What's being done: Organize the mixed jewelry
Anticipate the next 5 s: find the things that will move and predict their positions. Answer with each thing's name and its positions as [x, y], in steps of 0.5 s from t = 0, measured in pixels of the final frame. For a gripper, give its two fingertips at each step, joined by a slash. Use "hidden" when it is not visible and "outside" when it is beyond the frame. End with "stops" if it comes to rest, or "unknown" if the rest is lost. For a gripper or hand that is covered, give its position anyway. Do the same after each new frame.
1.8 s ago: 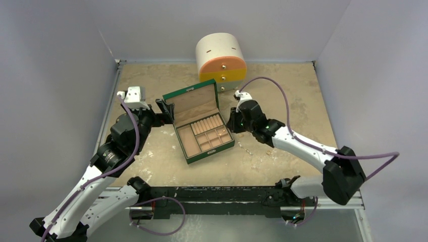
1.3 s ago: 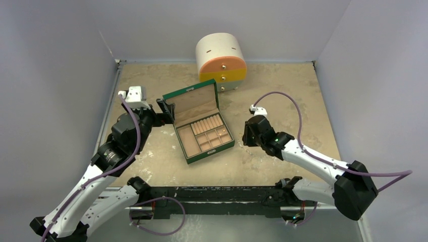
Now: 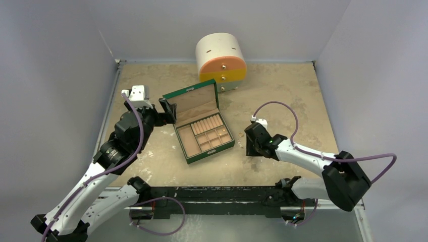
robot's right gripper: [247, 151]/[254, 151] [248, 153]/[252, 153] [249, 152]/[249, 152] [244, 143]/[244, 143] [225, 131]/[225, 131] [214, 130]/[214, 130] [211, 131]/[211, 131] [212, 132]/[214, 132] [225, 133]/[228, 133] [239, 144]/[243, 143] [239, 146]/[243, 145]

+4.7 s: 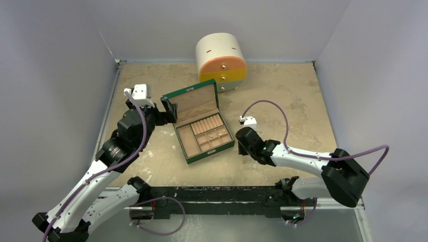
robot's right gripper: [239, 146]/[243, 145] [239, 145]/[243, 145] [240, 146]/[243, 146] [242, 146]/[242, 146] [238, 132]/[238, 132] [224, 129]/[224, 129] [217, 130]/[217, 130] [214, 132]/[214, 132] [211, 132]/[215, 131] [229, 125]/[235, 124] [249, 131]/[255, 132]

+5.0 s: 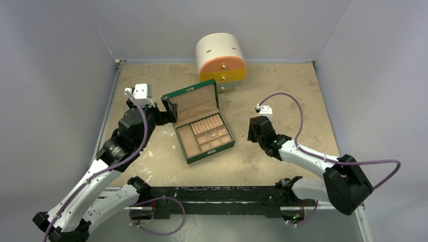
robot's right gripper: [249, 132]/[255, 132] [249, 134]/[253, 134] [248, 131]/[250, 131] [249, 129]/[249, 129] [245, 124]/[245, 124] [220, 128]/[220, 128] [202, 134]/[202, 134] [200, 137]/[200, 137] [202, 134]/[204, 133] [233, 122]/[237, 121] [261, 128]/[267, 129]

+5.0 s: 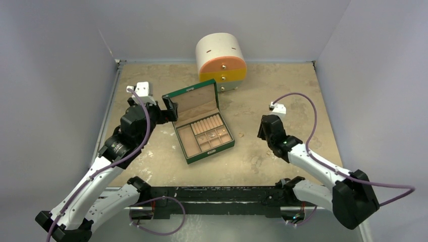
robot's right gripper: [261, 128]/[267, 129] [261, 131]/[266, 132] [261, 129]/[264, 130] [262, 129]/[262, 130] [260, 125]/[260, 125] [246, 122]/[246, 122] [216, 130]/[216, 130] [200, 135]/[200, 135] [202, 136]/[202, 136] [202, 136]/[203, 135] [208, 127]/[211, 126]

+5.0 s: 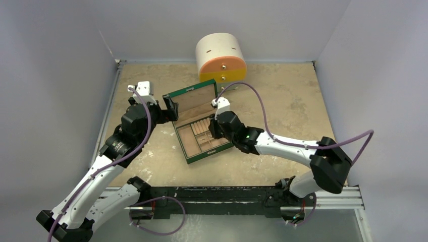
small gold ring: hidden [241, 135] [241, 135] hidden hidden hidden hidden hidden [213, 135] [210, 134] [207, 133]
robot's left gripper: [155, 104]/[177, 103] [156, 104]/[178, 103] [157, 104]/[178, 103] [156, 104]/[178, 103] [156, 104]/[178, 103] [156, 104]/[178, 103] [168, 104]/[188, 107] [191, 122]/[207, 126] [196, 134]/[207, 132] [202, 132]/[207, 131] [204, 133]/[207, 132]
robot's right gripper: [210, 127]/[212, 125] [245, 125]/[249, 125] [245, 133]/[249, 134] [242, 133]/[246, 133] [242, 134]/[245, 134] [243, 134]/[243, 134] [244, 127]/[244, 127] [232, 128]/[232, 128] [219, 135]/[219, 135] [212, 131]/[212, 131] [208, 131]/[208, 131]

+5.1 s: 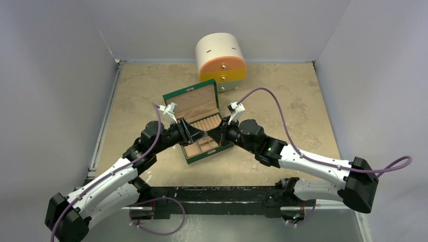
small gold ring: [206, 133] [205, 134] [205, 136] [211, 137] [213, 139] [213, 140] [212, 140] [212, 140] [211, 140] [210, 140] [213, 134]
robot's left gripper: [204, 133]/[207, 133] [205, 134]/[205, 134] [206, 134]/[206, 134] [208, 136]/[209, 136] [210, 138]/[211, 138] [210, 139]/[210, 139] [210, 140]/[210, 140] [210, 140]/[210, 140] [210, 140]/[210, 141] [209, 140]/[209, 141] [197, 128]/[203, 134]
robot's right gripper: [207, 132]/[207, 132] [207, 133]/[207, 133] [208, 134]/[211, 133] [217, 137]/[221, 132] [217, 143]/[219, 137] [214, 145]/[215, 139] [213, 144]/[213, 139] [211, 143]/[211, 140] [211, 141]/[211, 140] [211, 141]/[211, 141] [215, 130]/[215, 130]

